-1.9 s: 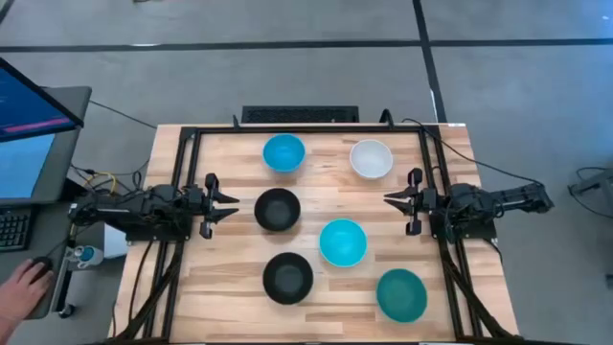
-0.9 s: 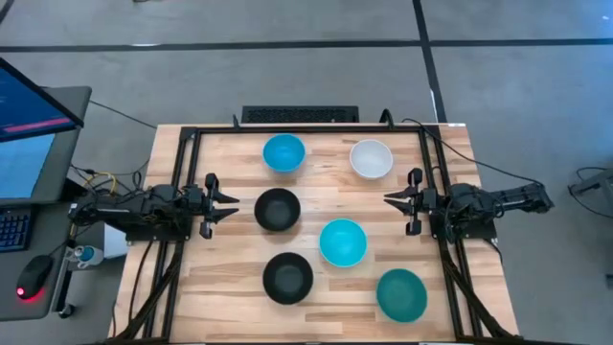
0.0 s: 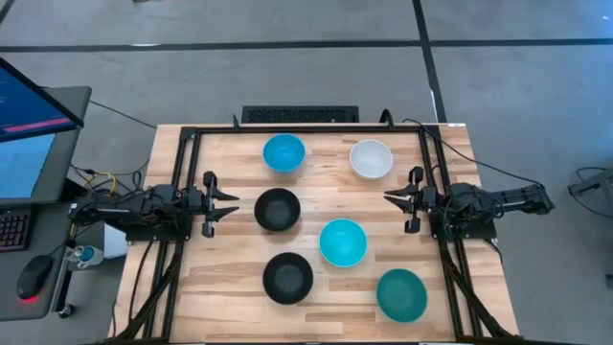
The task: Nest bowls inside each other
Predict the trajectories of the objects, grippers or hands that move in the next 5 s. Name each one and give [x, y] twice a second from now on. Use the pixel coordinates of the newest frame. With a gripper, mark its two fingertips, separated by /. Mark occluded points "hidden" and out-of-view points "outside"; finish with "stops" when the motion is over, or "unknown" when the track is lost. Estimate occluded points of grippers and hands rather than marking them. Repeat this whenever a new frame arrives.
robot's left gripper: [240, 200]/[239, 208] [240, 202]/[239, 208] [235, 191]/[234, 198] [236, 190]/[235, 196] [241, 184]/[240, 192] [257, 176]/[257, 185] [271, 169]/[272, 177] [273, 163]/[274, 170] stops
robot's right gripper: [384, 197]/[384, 192] [384, 197]/[384, 193] [395, 186]/[394, 183] [392, 186]/[391, 182] [372, 178]/[372, 173] [360, 158]/[360, 154] [344, 150]/[344, 145] [337, 148]/[339, 144] [339, 142]/[340, 137] [349, 146]/[350, 142] [368, 151]/[370, 148]

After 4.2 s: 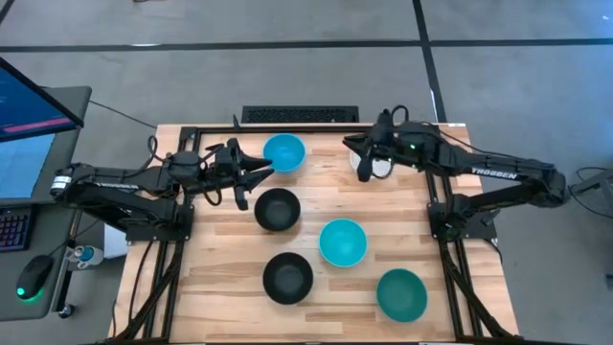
robot's right gripper: [343, 143]/[345, 138] [356, 142]/[358, 138] [368, 155]/[370, 152] [367, 175]/[369, 172] [358, 184]/[359, 181] [358, 170]/[360, 167] stops

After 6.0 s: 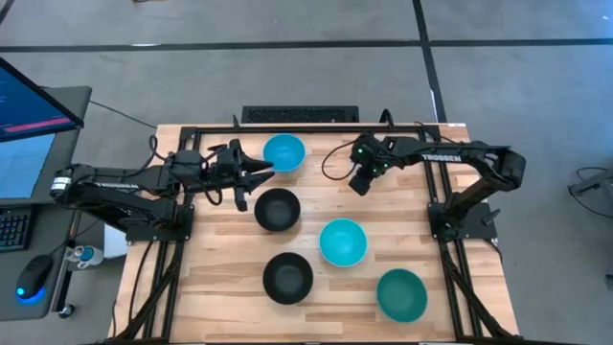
robot's right gripper: [357, 177]/[359, 174] [358, 177]/[360, 174] [356, 164]/[358, 160] [356, 167]/[358, 164] [360, 169]/[362, 166] [366, 169]/[367, 168] [365, 171]/[369, 166] [363, 176]/[366, 171] [365, 167]/[368, 162] [361, 169]/[364, 164] [362, 171]/[366, 166]

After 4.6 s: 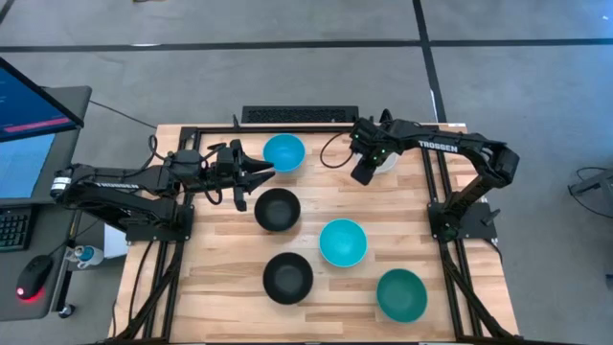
white bowl: [378, 154] [378, 154] [378, 154] [372, 160] [356, 183] [345, 204] stops
turquoise bowl: [342, 242] [342, 242] [342, 242] [342, 242] [342, 246] [341, 253] stops
robot's right gripper: [361, 169]/[365, 164] [364, 170]/[367, 165] [365, 167]/[367, 164] [358, 173]/[358, 173] [356, 179]/[356, 179] [355, 191]/[355, 190] [363, 208]/[364, 200] [360, 220]/[361, 207] [363, 222]/[359, 209] [362, 220]/[357, 208] [364, 229]/[359, 217]

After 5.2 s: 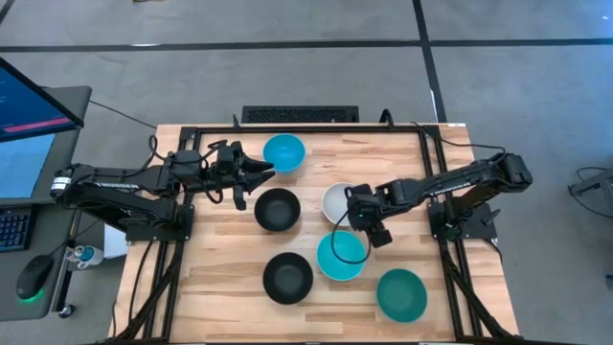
white bowl: [343, 204] [344, 204] [349, 202] [348, 202] [347, 217] [346, 239] [344, 250] [344, 255] [344, 255] [344, 253] [344, 249]
robot's right gripper: [361, 228]/[356, 216] [359, 228]/[356, 219] [358, 226]/[357, 224] [352, 226]/[351, 225] [355, 244]/[355, 244] [349, 267]/[349, 266] [351, 278]/[350, 277] [352, 283]/[349, 272] [350, 280]/[349, 275] [353, 278]/[351, 273] [353, 274]/[353, 273]

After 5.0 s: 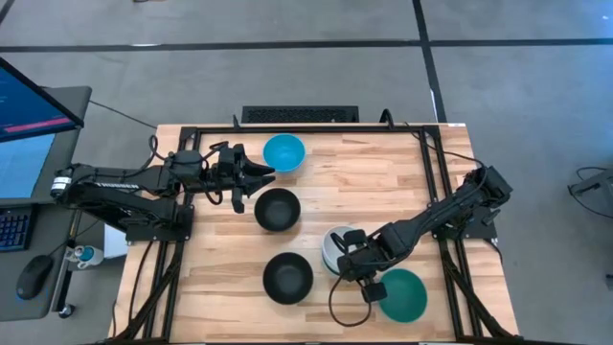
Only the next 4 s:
white bowl: [344, 249] [351, 243] [354, 239] stops
turquoise bowl: [345, 252] [350, 246] [353, 242] [354, 240] [354, 240] [354, 240] hidden hidden hidden
robot's left gripper: [275, 170]/[275, 177] [275, 170]/[275, 177] [275, 170]/[275, 177] [275, 170]/[275, 177] [275, 170]/[275, 177] [272, 203]/[270, 209] [266, 218]/[263, 225] stops
robot's right gripper: [353, 274]/[353, 273] [361, 268]/[360, 268] [362, 265]/[361, 264] [366, 261]/[366, 261] [364, 262]/[363, 258] [361, 267]/[360, 262] [349, 263]/[348, 258] [366, 269]/[366, 264] [375, 274]/[374, 269]

